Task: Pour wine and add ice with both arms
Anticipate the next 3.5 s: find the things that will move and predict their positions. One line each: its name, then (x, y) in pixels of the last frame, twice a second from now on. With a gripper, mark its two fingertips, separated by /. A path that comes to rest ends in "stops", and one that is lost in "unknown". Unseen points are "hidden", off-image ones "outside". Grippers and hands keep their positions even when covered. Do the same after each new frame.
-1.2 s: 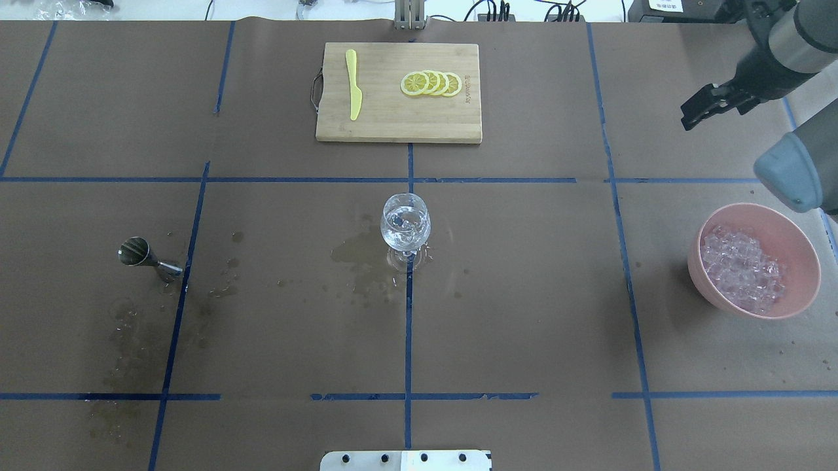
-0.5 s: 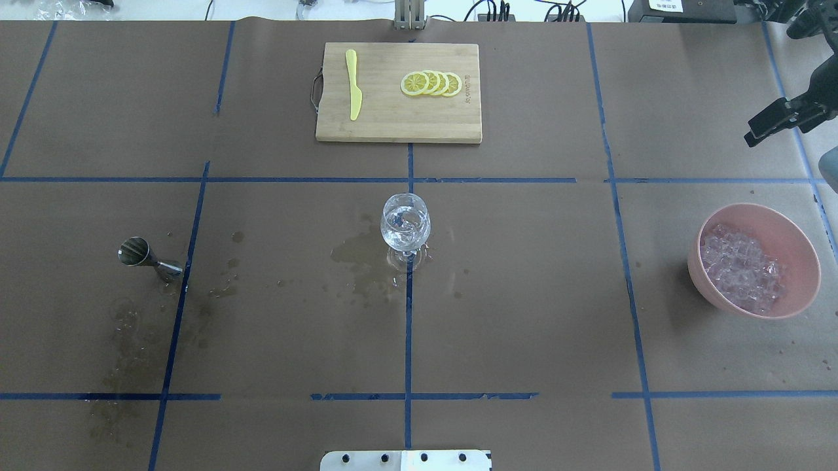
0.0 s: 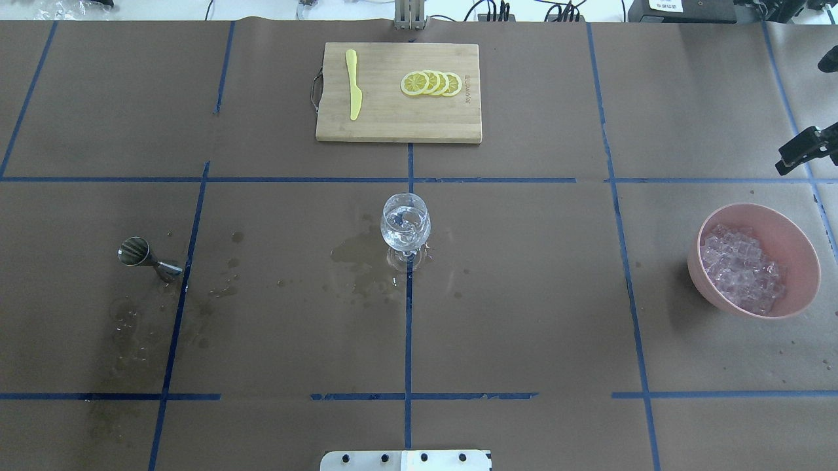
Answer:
robot's right gripper: (781, 172)/(832, 163) (813, 176)/outside outside outside outside outside stops

